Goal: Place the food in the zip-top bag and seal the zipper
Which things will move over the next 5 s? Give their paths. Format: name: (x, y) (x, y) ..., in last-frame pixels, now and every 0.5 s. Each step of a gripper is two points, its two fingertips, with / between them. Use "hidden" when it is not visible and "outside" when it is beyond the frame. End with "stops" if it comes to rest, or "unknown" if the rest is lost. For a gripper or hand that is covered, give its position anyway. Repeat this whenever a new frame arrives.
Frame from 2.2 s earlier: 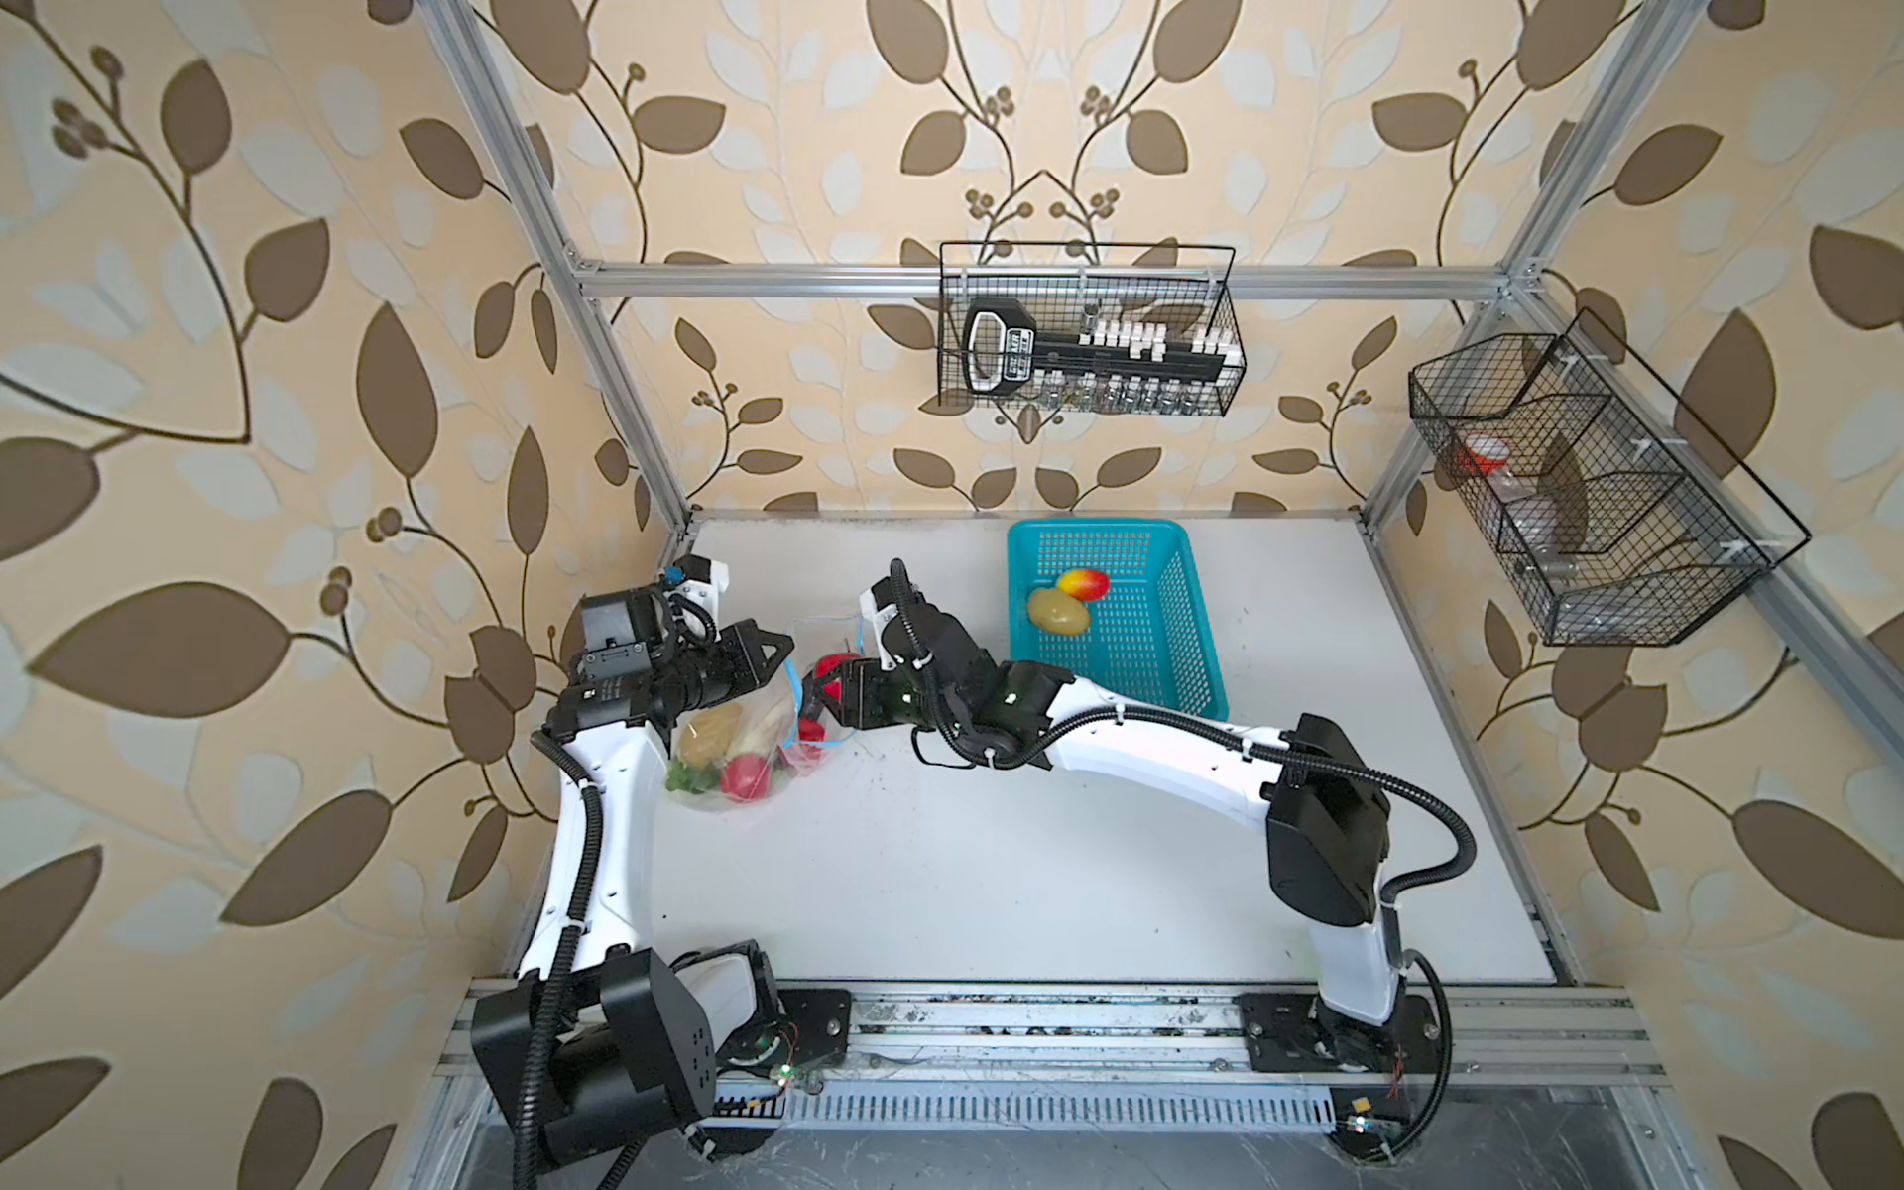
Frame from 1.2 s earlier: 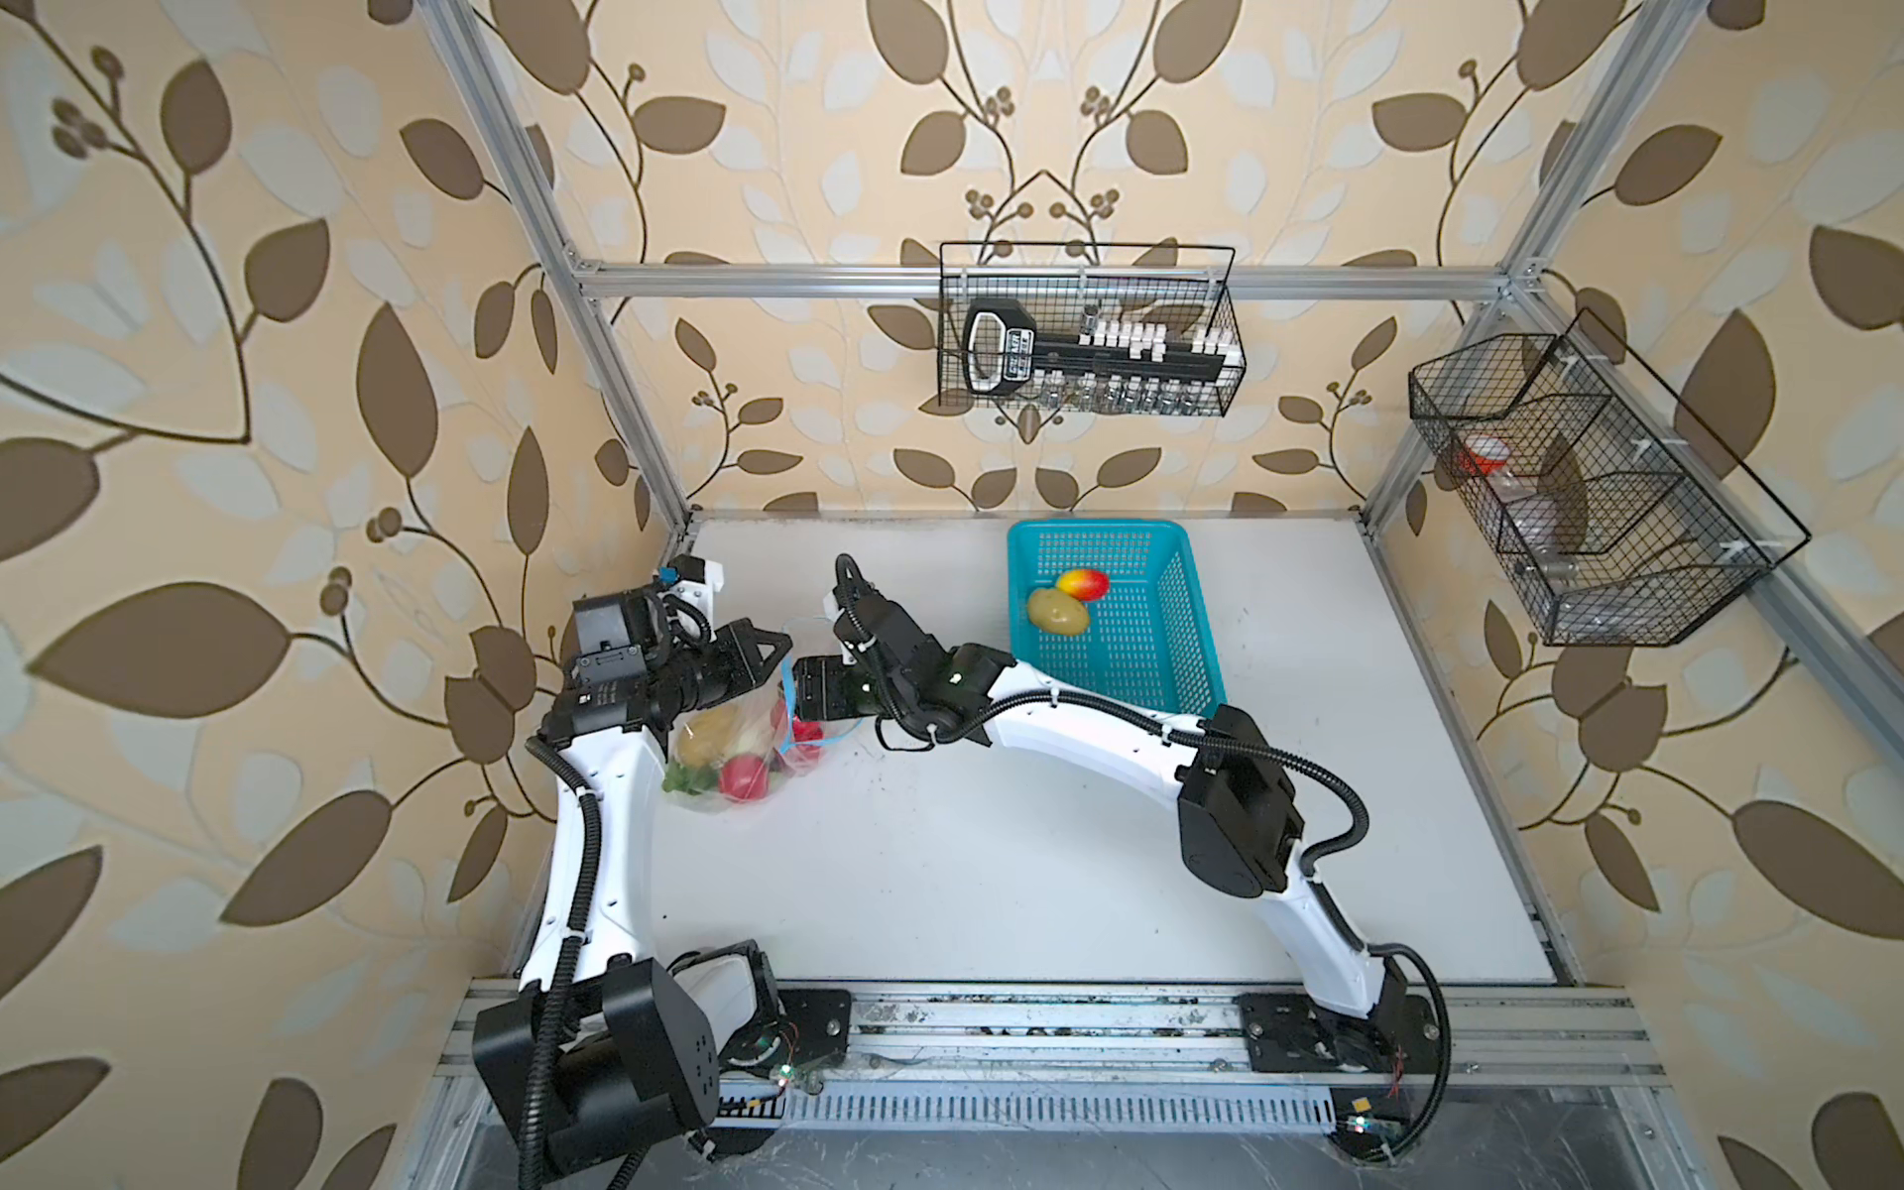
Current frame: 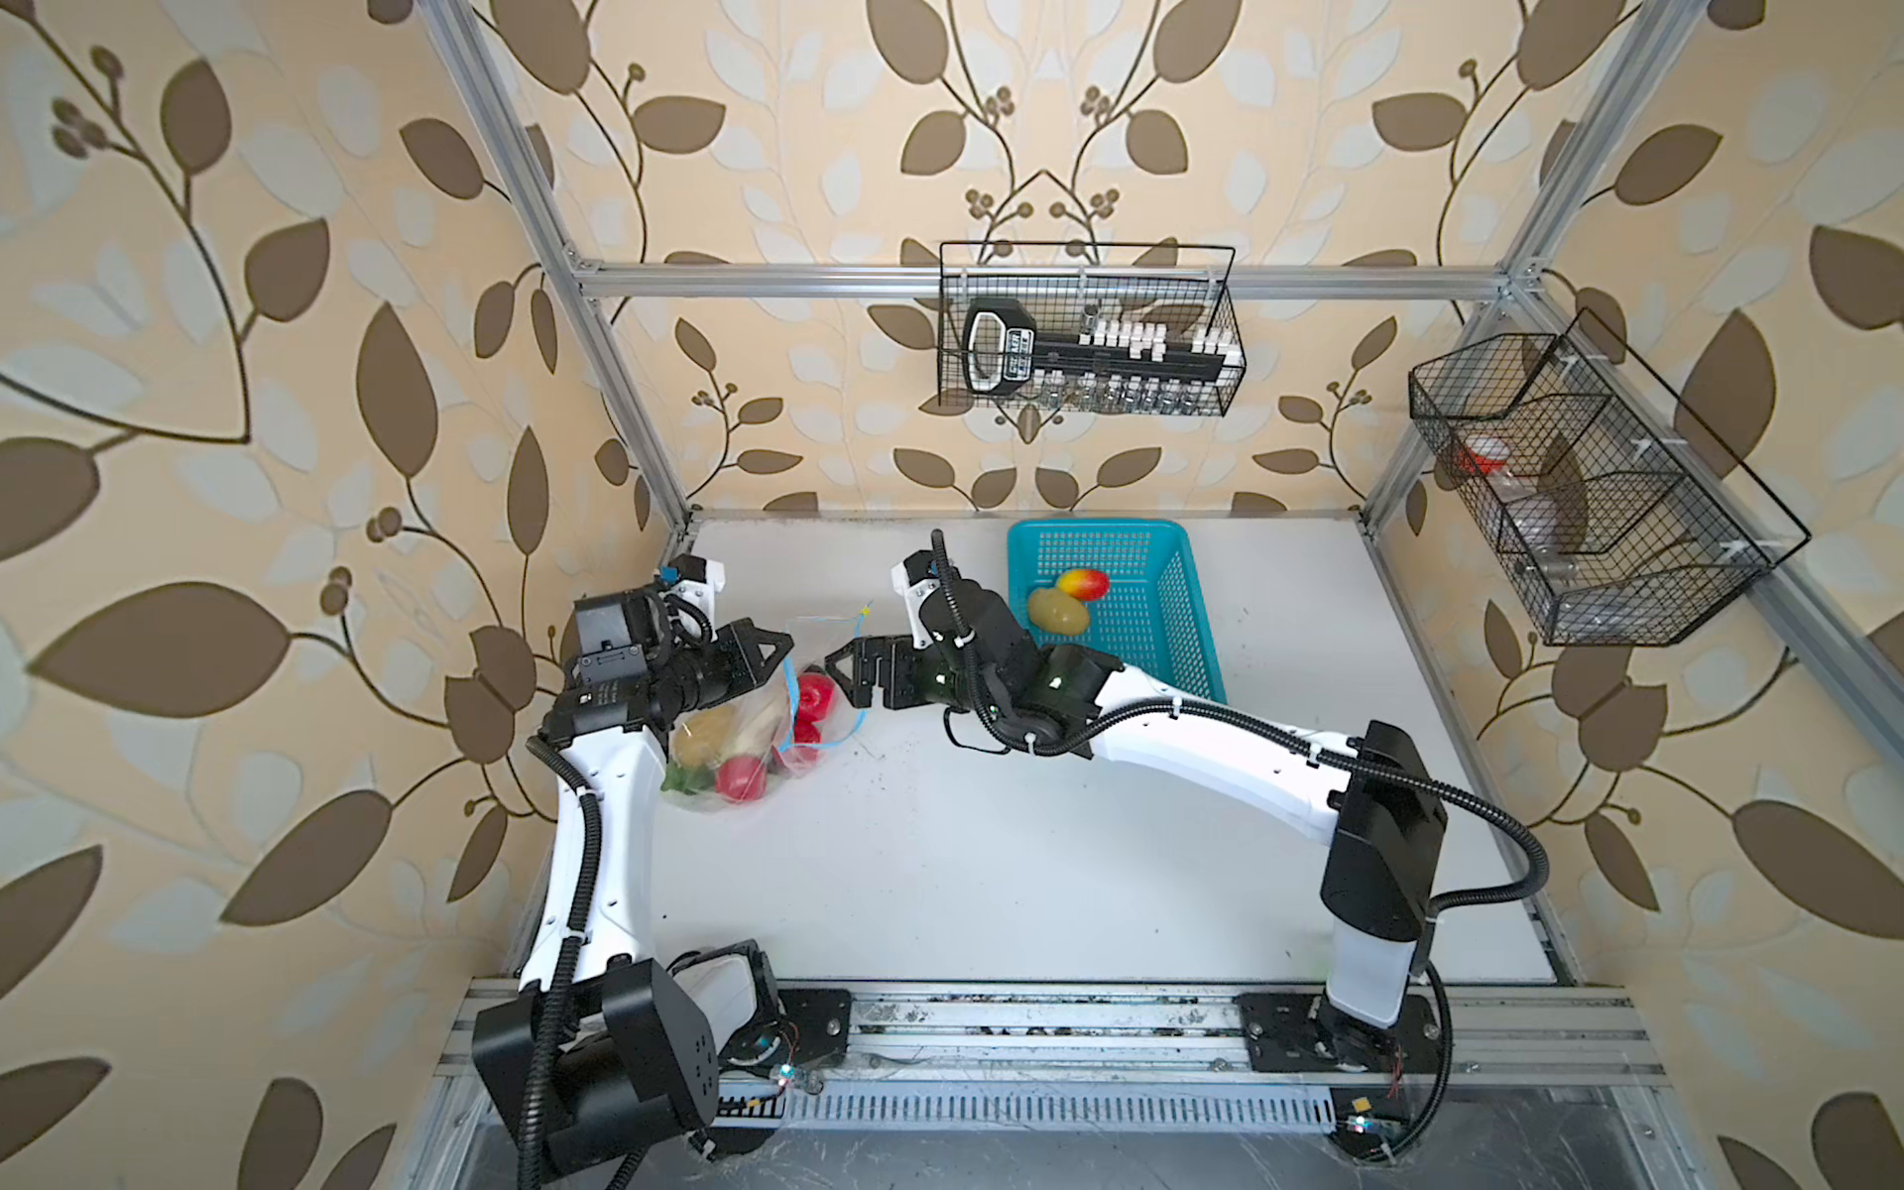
right gripper: (830, 654)/(827, 669) (925, 622)/(925, 640) (1026, 577)/(1029, 619) (1043, 588)/(1050, 630) (1050, 595)/(1060, 636) (1044, 595)/(1055, 634) (1038, 595)/(1050, 634) (1033, 598)/(1045, 634) (1032, 598)/(1044, 634) (1035, 600)/(1047, 634) (1050, 599)/(1052, 627)

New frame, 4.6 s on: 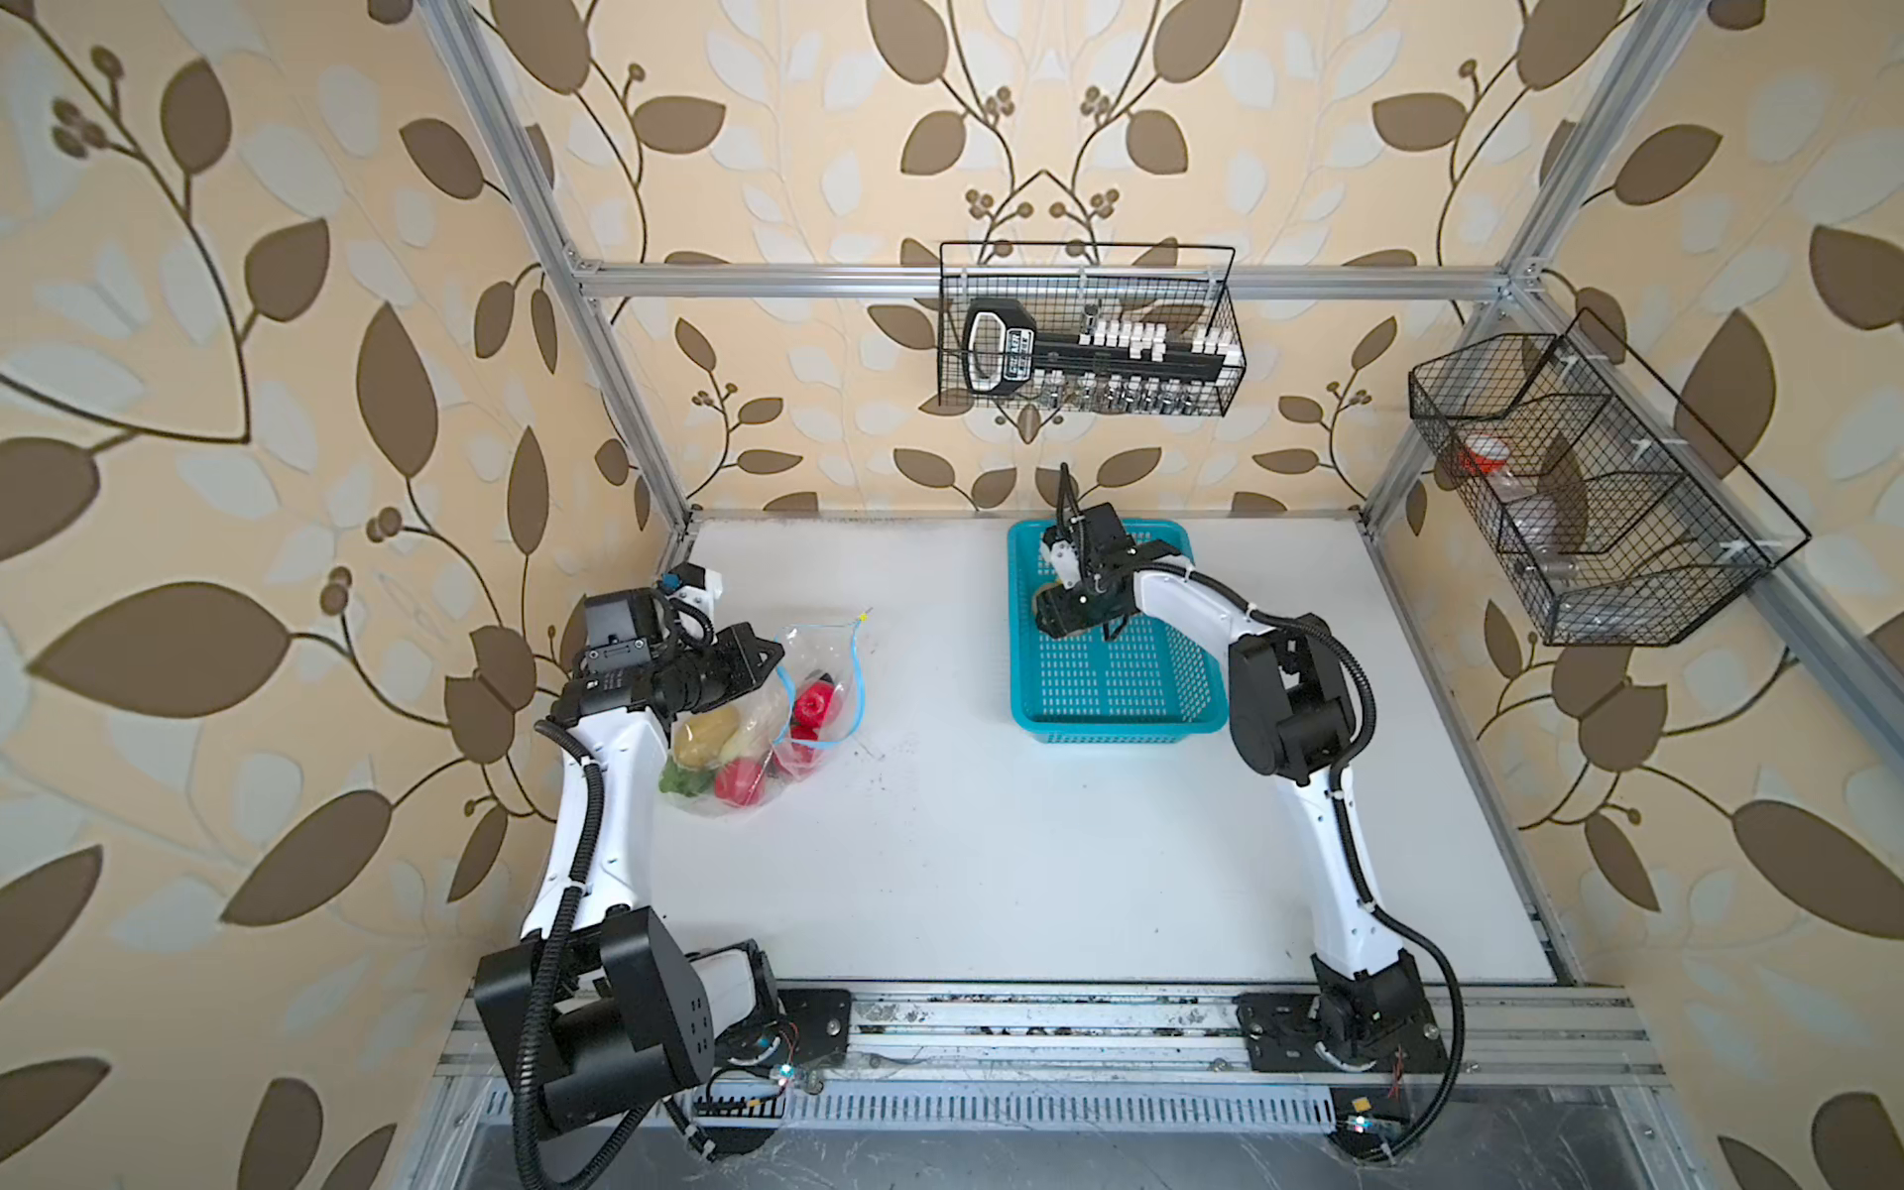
yellow-brown potato: (1059, 610) (1074, 610) (1080, 607) (1079, 605) (1066, 599) (1012, 606) (958, 634) (890, 649) (846, 660) (830, 660) (827, 663)
right gripper: (1035, 601)/(1047, 634) (1053, 598)/(1053, 625) (1062, 598)/(1056, 625) (1061, 600)/(1056, 622) (1047, 597)/(1041, 615) (989, 610)/(983, 628) (934, 643)/(928, 660) (866, 657)/(863, 675) (823, 666)/(818, 682) (809, 666)/(806, 684) (806, 663)/(803, 687)

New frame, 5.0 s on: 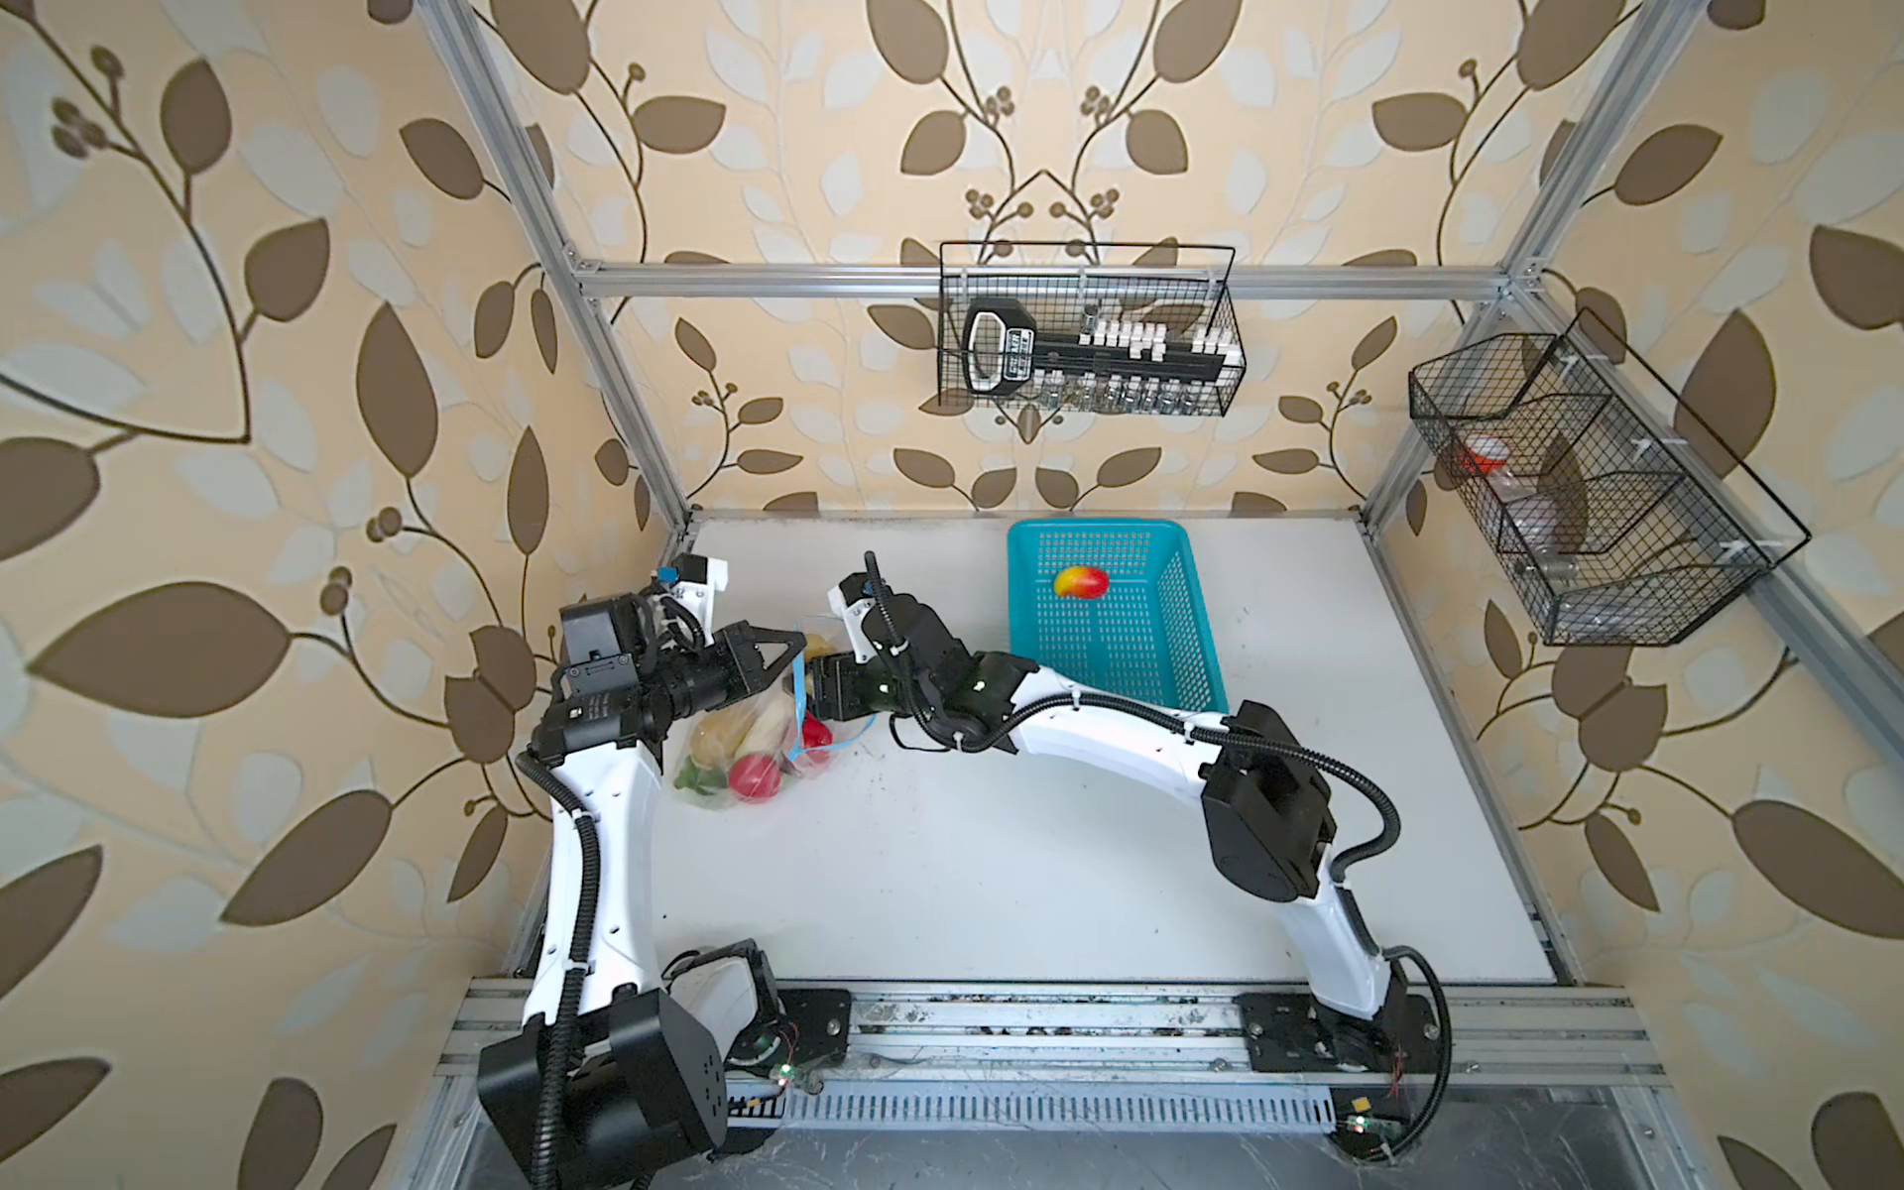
yellow-brown potato: (827, 663) (815, 687) (806, 716) stops
right gripper: (806, 663)/(803, 687) (794, 672)/(791, 708) (797, 673)/(799, 714) (817, 671)/(817, 699) (852, 663)/(851, 680) (900, 640)/(898, 655) (954, 627)/(956, 644) (1008, 627)/(1015, 649) (1040, 602)/(1038, 628) (1071, 577)/(1062, 607) (1071, 572)/(1071, 606)

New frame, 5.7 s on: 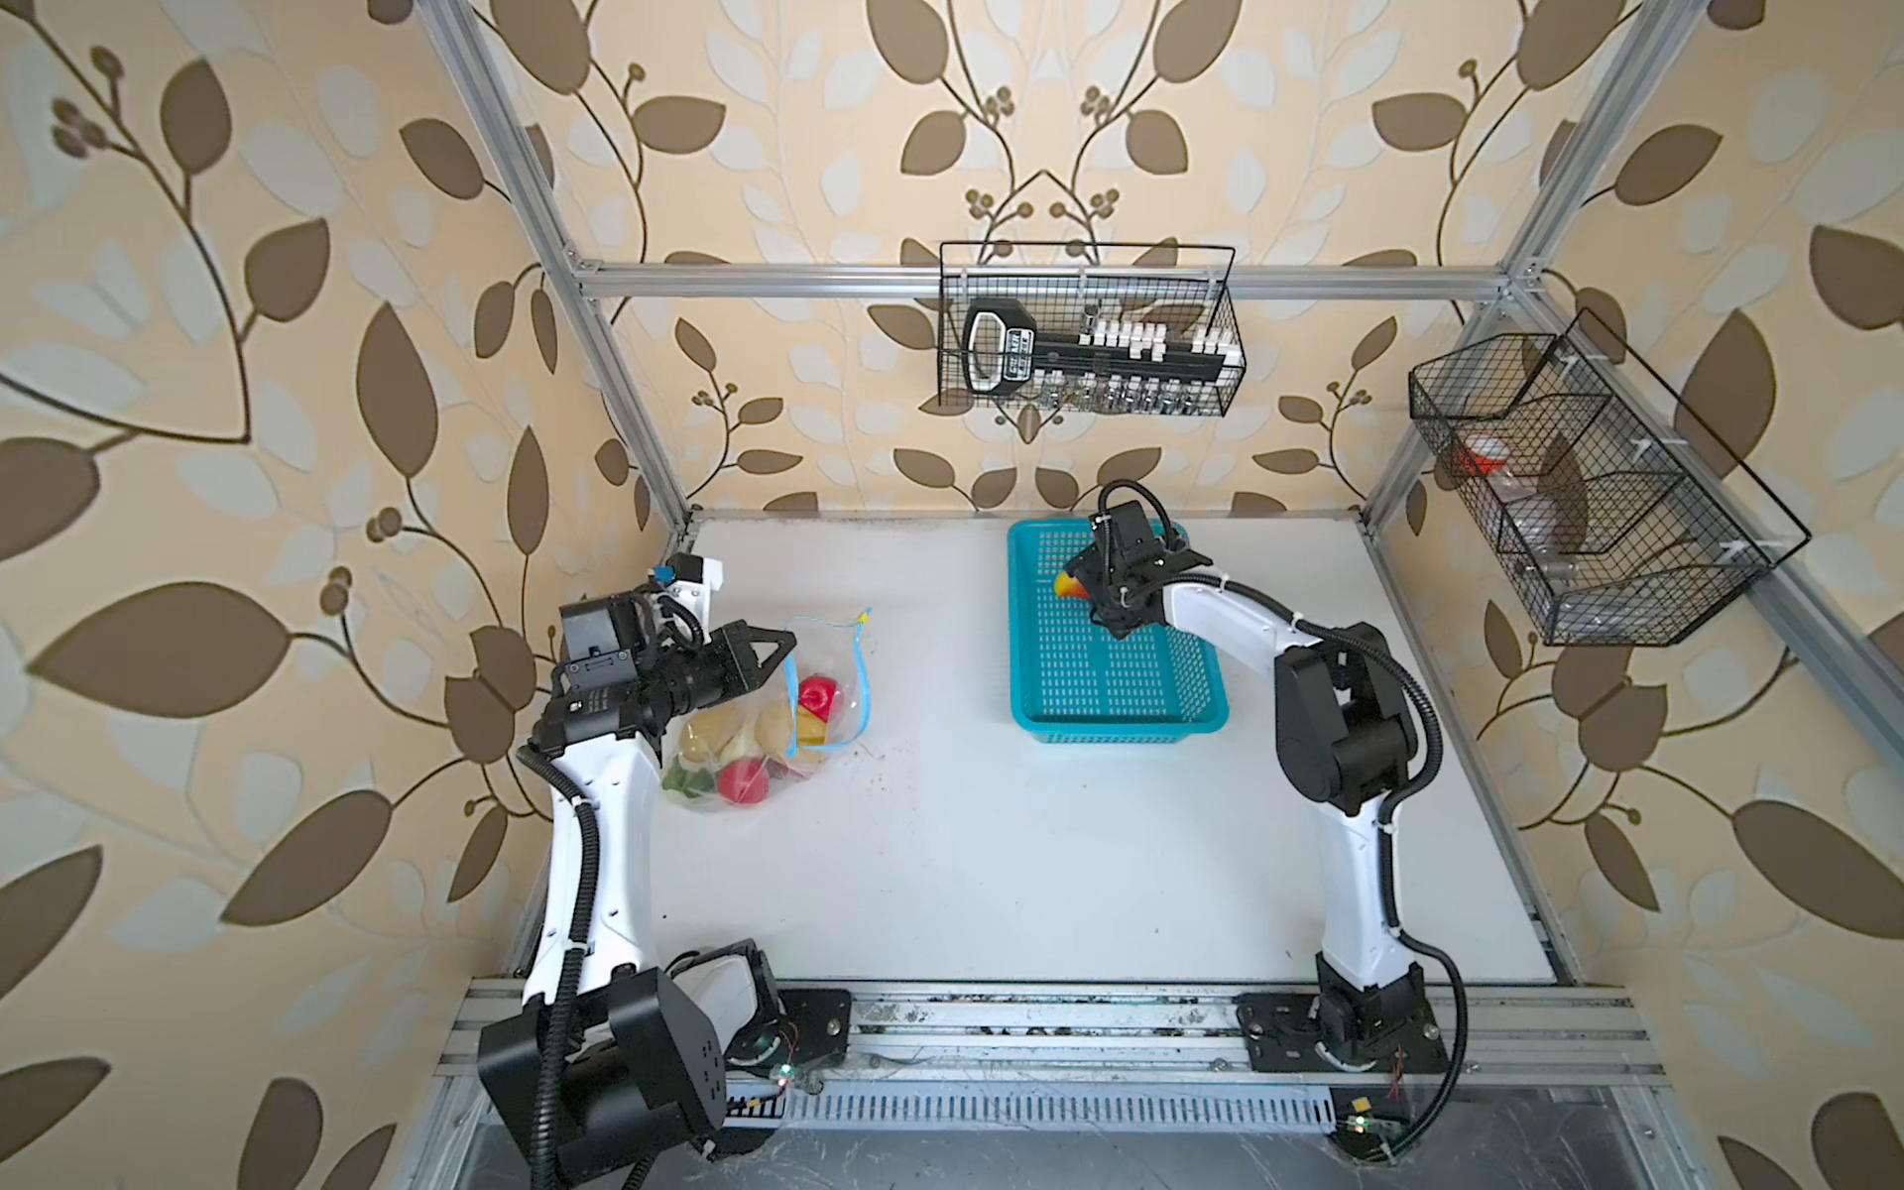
red and yellow mango: (1083, 583) (1083, 583) (1082, 583) (1079, 583) (1079, 582) (1089, 574) (1098, 574) (1104, 607) (1104, 614) (1083, 626) (1021, 630)
right gripper: (1071, 565)/(1083, 604) (1071, 562)/(1083, 604) (1065, 563)/(1077, 604) (1065, 564)/(1077, 602) (1067, 564)/(1080, 599) (1079, 556)/(1093, 590) (1089, 556)/(1105, 589) (1092, 589)/(1113, 619) (1094, 595)/(1113, 621) (1071, 607)/(1089, 629) (1003, 614)/(1019, 633)

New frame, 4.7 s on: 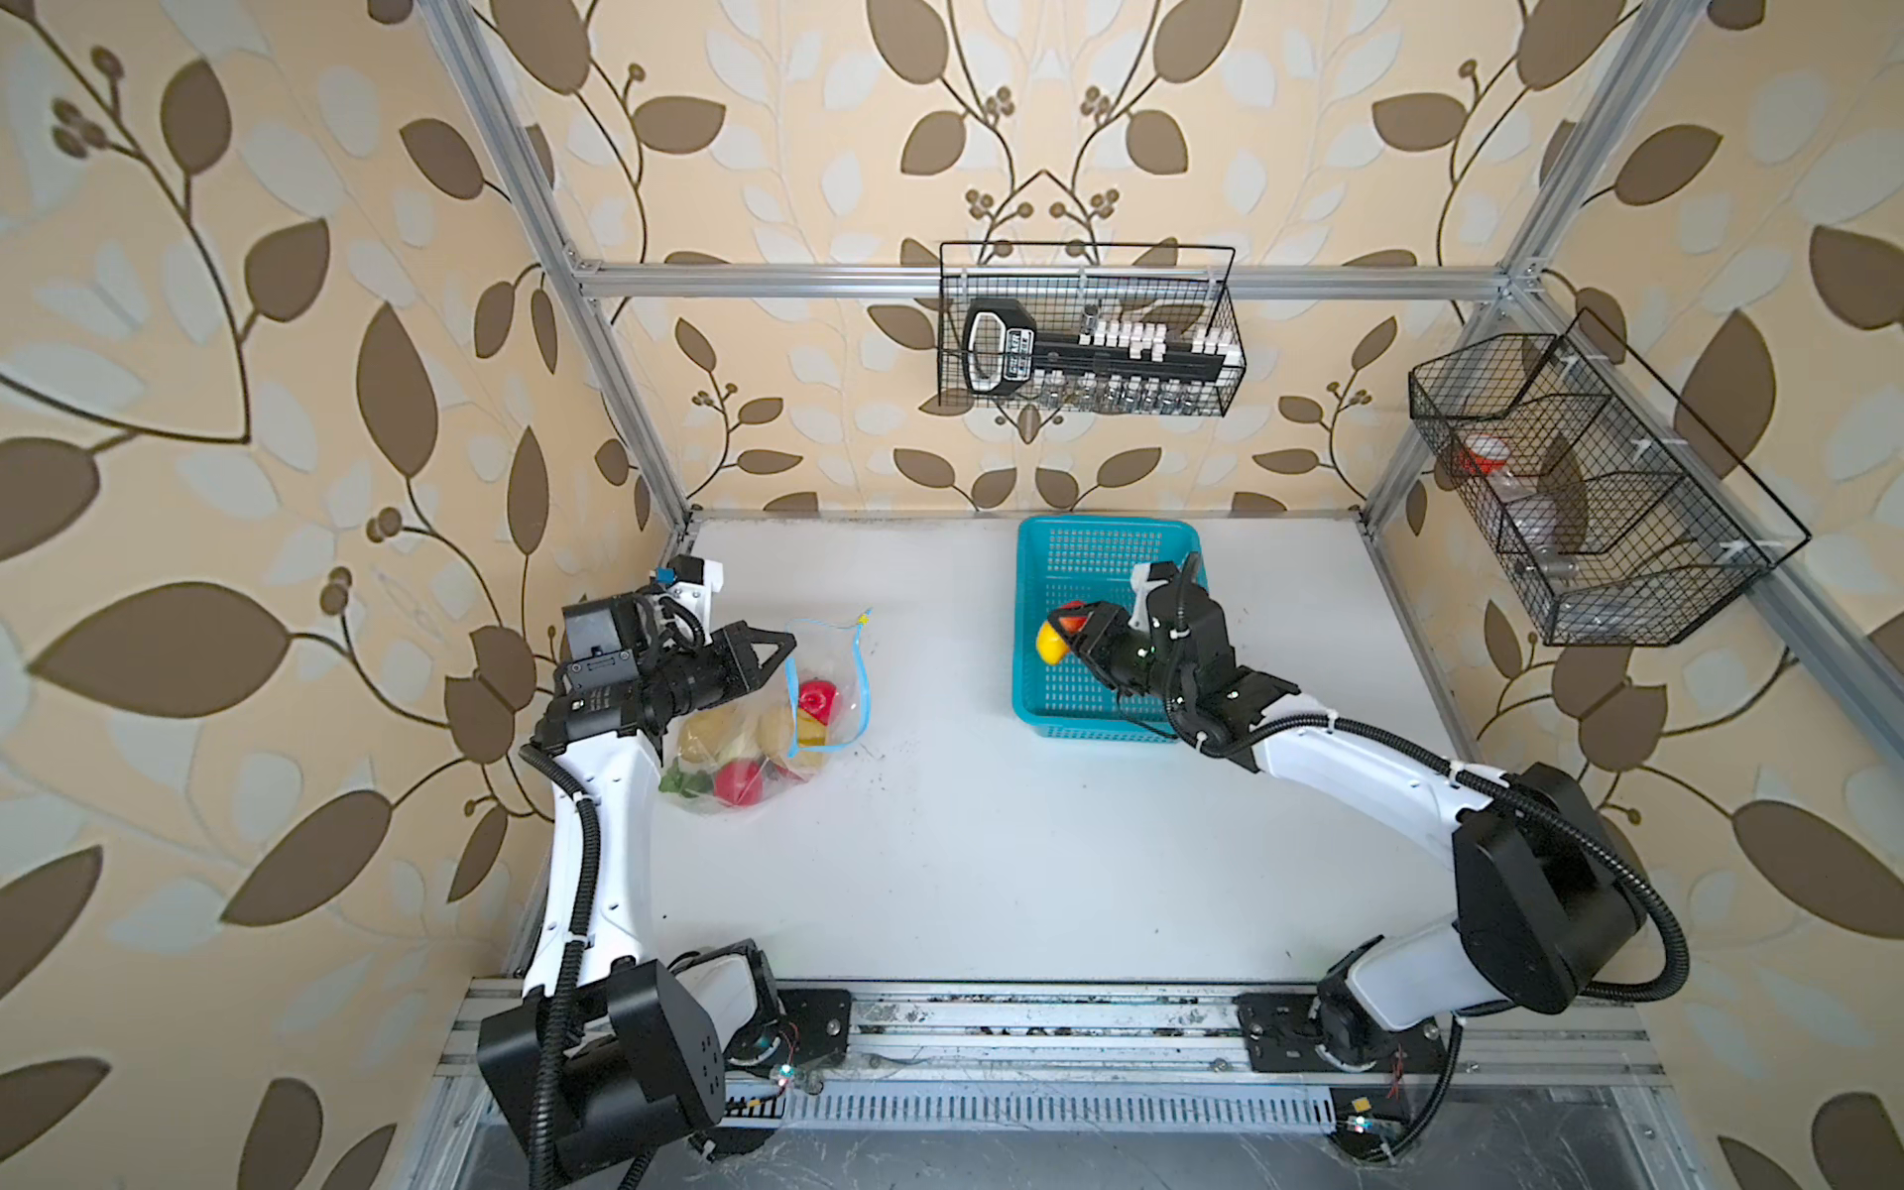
red and yellow mango: (1062, 634) (994, 628) (922, 643) (884, 655) (845, 667) (822, 677) (809, 684) stops
right gripper: (1047, 616)/(1065, 637) (973, 613)/(988, 631) (901, 631)/(913, 646) (863, 646)/(871, 660) (825, 660)/(829, 675) (802, 664)/(803, 688) (791, 660)/(788, 699) (795, 653)/(793, 692) (813, 643)/(813, 662) (844, 620)/(846, 637) (854, 604)/(860, 619)

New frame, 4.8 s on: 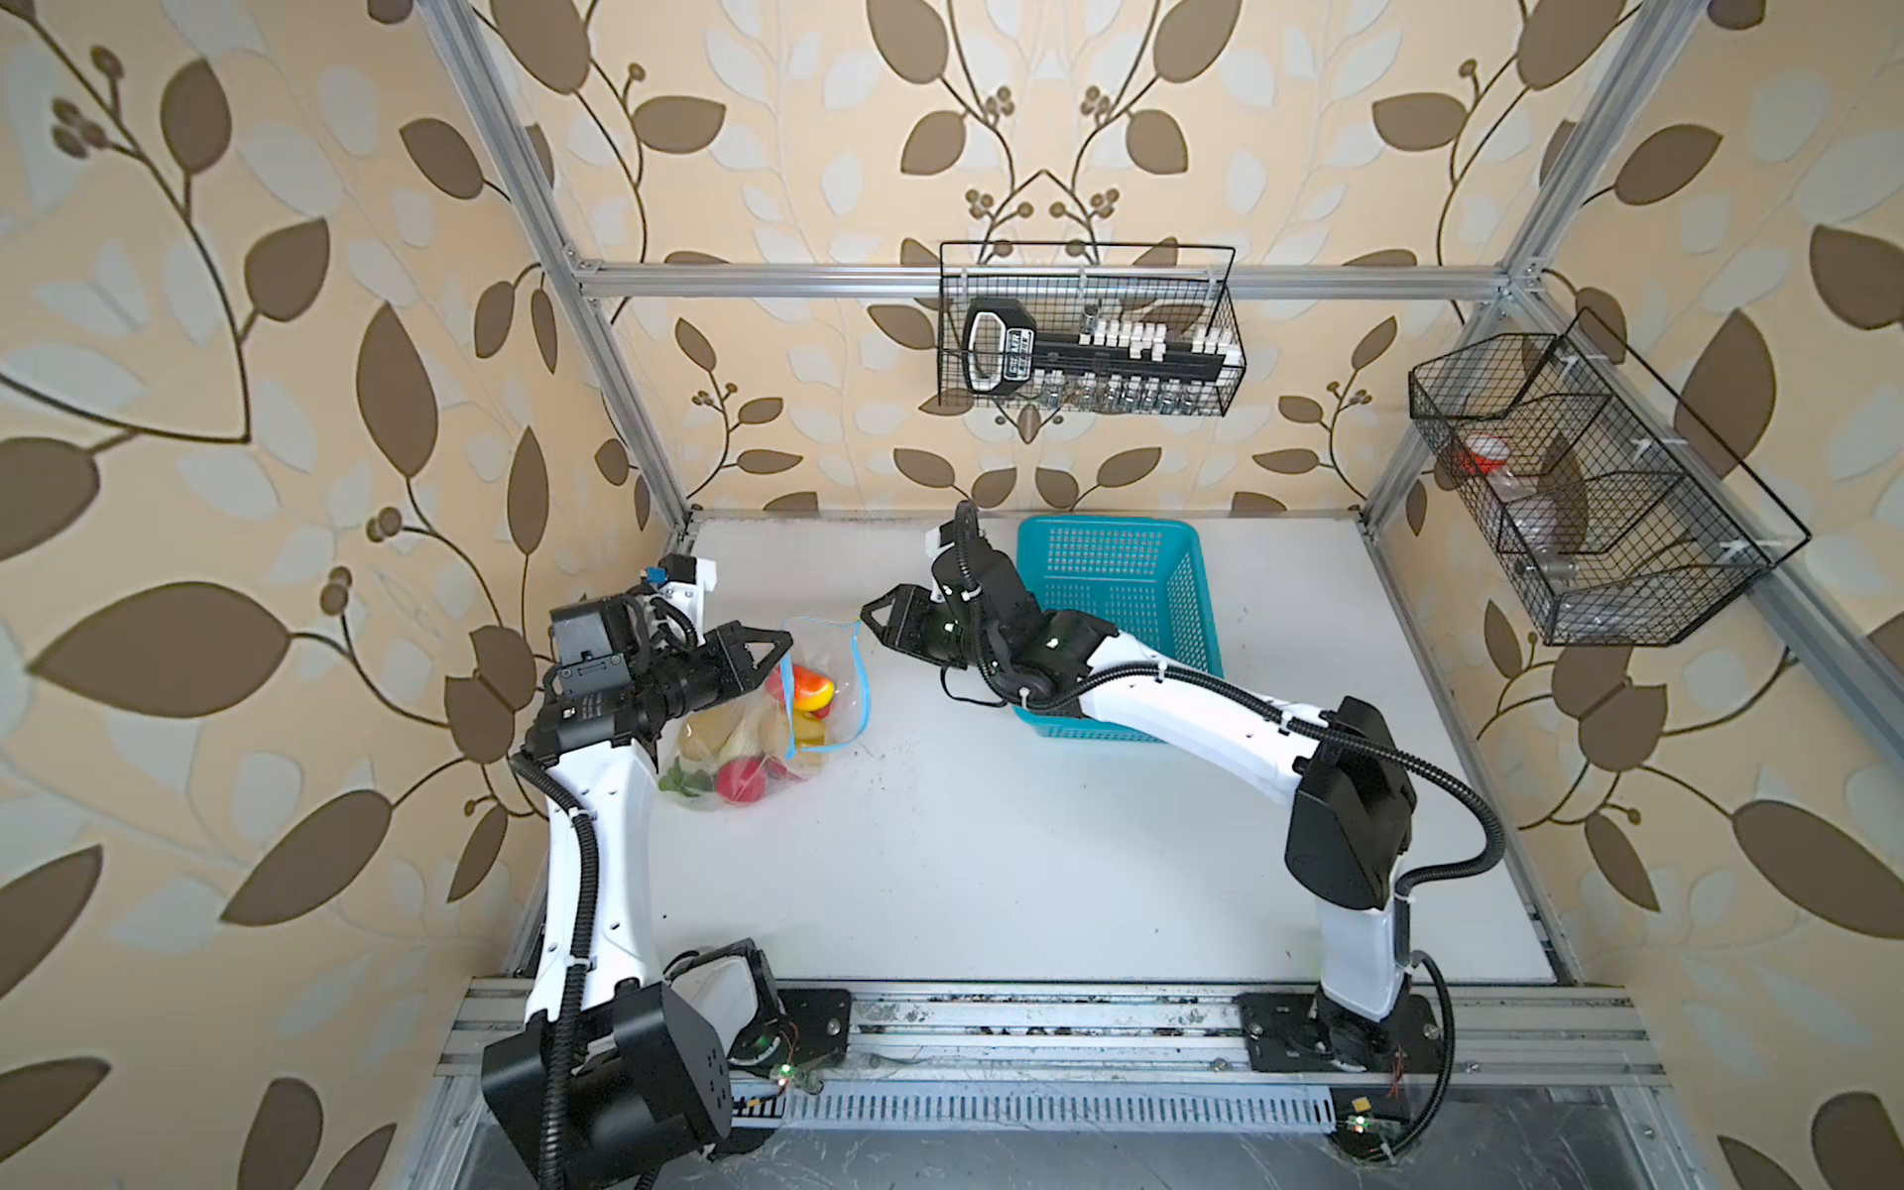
clear zip-top bag with blue zipper: (765, 717) (765, 717) (765, 717) (765, 717) (765, 717) (770, 717) (787, 707) (806, 694) stops
red bell pepper: (785, 684) (785, 684) (785, 684) (785, 684) (785, 684) (787, 686) (801, 677) (821, 665) stops
yellow-brown potato: (800, 726) (800, 726) (800, 726) (800, 726) (800, 726) (806, 728) (823, 722) (843, 712) stops
red and yellow mango: (809, 687) (809, 687) (809, 687) (811, 687) (812, 687) (816, 687) (828, 677) (844, 665) stops
left gripper: (791, 634)/(791, 640) (791, 634)/(791, 640) (791, 634)/(791, 640) (791, 634)/(791, 640) (791, 634)/(791, 640) (795, 614)/(795, 622) (795, 590)/(795, 600) (794, 572)/(793, 585) (809, 550)/(814, 580) (828, 534)/(838, 576) (853, 553)/(857, 589)
right gripper: (863, 607)/(866, 622) (856, 611)/(862, 623) (857, 615)/(863, 627) (853, 614)/(857, 622) (851, 613)/(854, 619) (854, 609)/(857, 615) (864, 595)/(867, 601) (873, 577)/(876, 583) stops

